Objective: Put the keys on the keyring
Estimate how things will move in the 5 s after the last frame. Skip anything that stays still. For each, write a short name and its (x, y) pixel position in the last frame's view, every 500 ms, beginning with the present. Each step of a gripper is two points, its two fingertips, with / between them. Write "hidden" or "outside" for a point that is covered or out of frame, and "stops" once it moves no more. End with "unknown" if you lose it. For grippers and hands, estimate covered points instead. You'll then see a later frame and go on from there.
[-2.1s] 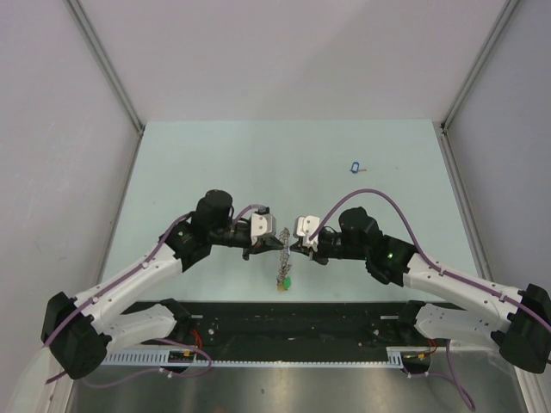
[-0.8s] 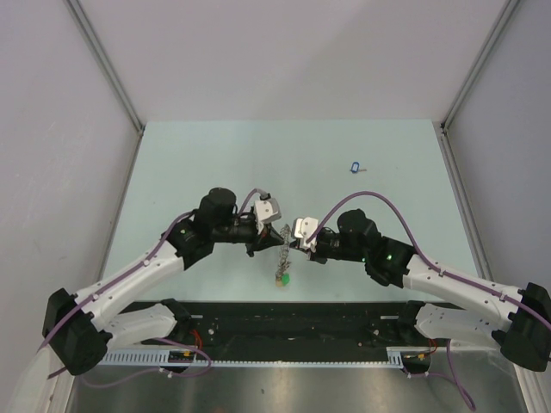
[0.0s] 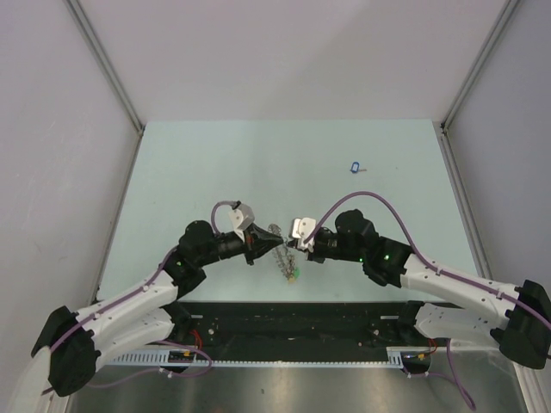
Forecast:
metal keyring disc with tagged keys: (282, 250) (284, 261) (277, 267) (277, 268) (278, 268) (278, 268) (278, 268) (278, 266) (280, 257) (276, 259) (276, 255)
key with blue tag: (287, 248) (288, 256) (288, 265) (288, 266) (288, 266) (289, 265) (289, 266) (287, 264) (284, 258) (283, 256) (281, 254)
robot's left gripper: (282, 238)/(282, 239) (275, 234)/(278, 240) (278, 254)/(280, 260) (279, 255)/(279, 262) (279, 252)/(280, 260) (280, 253)/(281, 260) (281, 257)/(281, 257) (280, 251)/(280, 251) (279, 243)/(279, 243) stops
robot's right gripper: (288, 244)/(288, 244) (286, 250)/(286, 250) (286, 254)/(286, 254) (286, 256)/(286, 256) (284, 256)/(284, 256) (284, 255)/(284, 255) (285, 255)/(285, 255) (285, 253)/(285, 253) (285, 252)/(285, 252) stops

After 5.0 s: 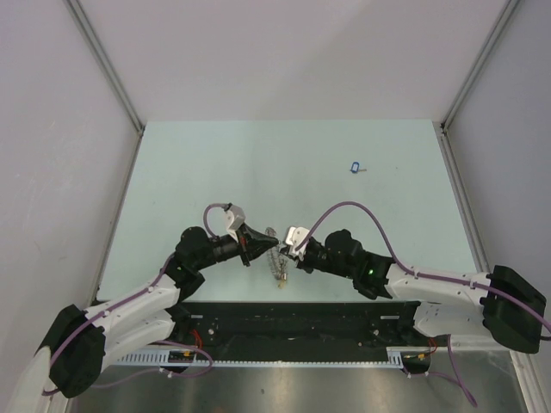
robot's left gripper: (277, 240)/(277, 240) (278, 239)/(278, 239) (278, 240)/(278, 240) (279, 243)/(279, 243) (279, 243)/(279, 243) (280, 244)/(280, 244) (280, 244)/(280, 244) (278, 242)/(278, 242) (265, 240)/(274, 253) (263, 237)/(273, 249) (268, 246)/(274, 251)
robot's right gripper: (280, 251)/(281, 250) (281, 253)/(282, 249) (288, 247)/(291, 238) (286, 256)/(287, 245) (285, 252)/(285, 245) (283, 253)/(283, 247) (282, 252)/(282, 249) stops

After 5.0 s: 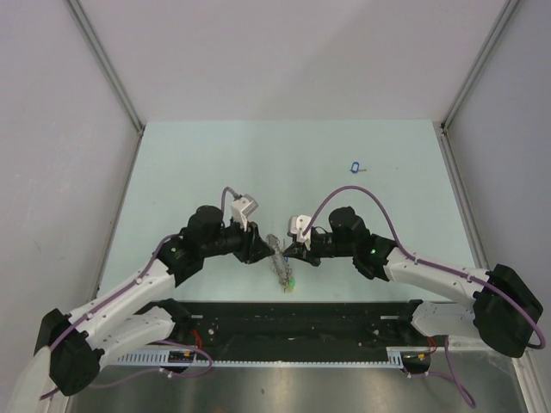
metal keyring disc with tagged keys: (280, 261) (280, 261) (279, 261) (278, 260) (278, 259) (277, 261) (277, 260) (278, 259) (286, 226) (294, 169) (298, 177)
key with blue tag: (286, 258) (285, 258) (285, 258) (283, 258) (282, 258) (282, 258) (283, 258) (283, 256) (292, 222) (299, 166) (305, 192)
robot's left gripper: (268, 246)/(274, 251) (274, 250)/(278, 253) (279, 254)/(279, 255) (274, 246)/(274, 246) (274, 244)/(274, 244) (266, 236)/(273, 241) (269, 235)/(279, 246) (272, 244)/(278, 256) (234, 211)/(252, 224) (196, 205)/(225, 211) (187, 202)/(217, 207)
robot's right gripper: (283, 253)/(283, 253) (283, 253)/(283, 253) (283, 254)/(283, 254) (282, 249)/(282, 249) (279, 252)/(279, 252) (280, 251)/(280, 251) (282, 251)/(282, 251) (282, 251)/(282, 251) (288, 214)/(288, 214) (297, 142)/(297, 142) (303, 186)/(303, 186)

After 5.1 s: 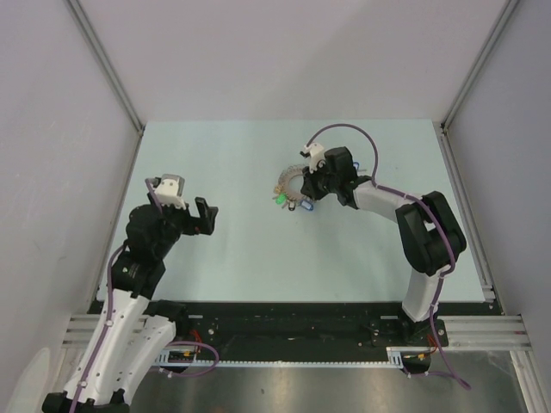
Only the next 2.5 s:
robot's left gripper: (185, 203)/(215, 207) (168, 206)/(201, 206) (146, 211)/(180, 205) (136, 215)/(170, 208) stops
robot's right gripper: (302, 191)/(303, 190) (316, 177)/(335, 172) (382, 157)/(416, 159) (397, 186)/(431, 186) (392, 190)/(425, 190) (386, 190)/(419, 189)

